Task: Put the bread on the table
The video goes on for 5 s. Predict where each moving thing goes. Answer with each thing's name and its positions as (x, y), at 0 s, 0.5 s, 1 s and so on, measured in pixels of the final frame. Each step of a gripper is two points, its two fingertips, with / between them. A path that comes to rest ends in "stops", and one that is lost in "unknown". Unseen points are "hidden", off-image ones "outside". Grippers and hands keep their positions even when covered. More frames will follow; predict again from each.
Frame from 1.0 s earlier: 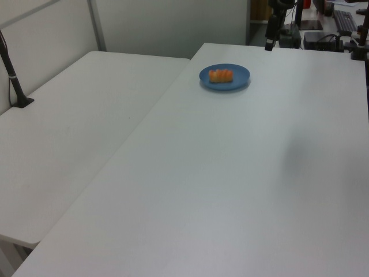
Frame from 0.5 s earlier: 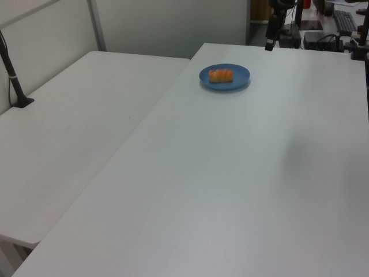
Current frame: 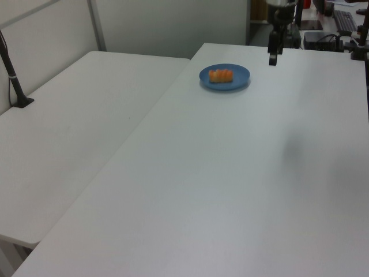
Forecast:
golden bread roll: (221, 76) (221, 76) (221, 76) (221, 76) (221, 76) (221, 76) (220, 74) (218, 69) (214, 68) (213, 98) (211, 117)
gripper: (278, 55)/(272, 65) (277, 57)/(276, 68) (267, 45)/(263, 57) (248, 50)/(241, 62) (238, 57)/(228, 68) (232, 67)/(225, 75) (227, 74)/(225, 76) (224, 60)/(224, 61) (221, 64)/(220, 65) (220, 96)/(219, 97) (217, 114)/(216, 115)

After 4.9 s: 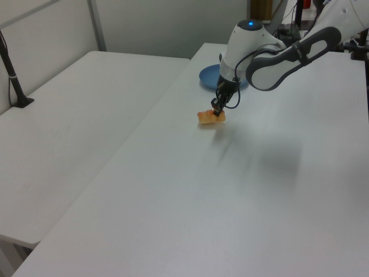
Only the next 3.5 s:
gripper: (218, 113)/(216, 114) (219, 114)/(214, 118) (224, 111)/(215, 118) (238, 85)/(224, 96) (268, 51)/(252, 59) (292, 36)/(276, 44) (295, 35)/(285, 44) (284, 39)/(276, 49)

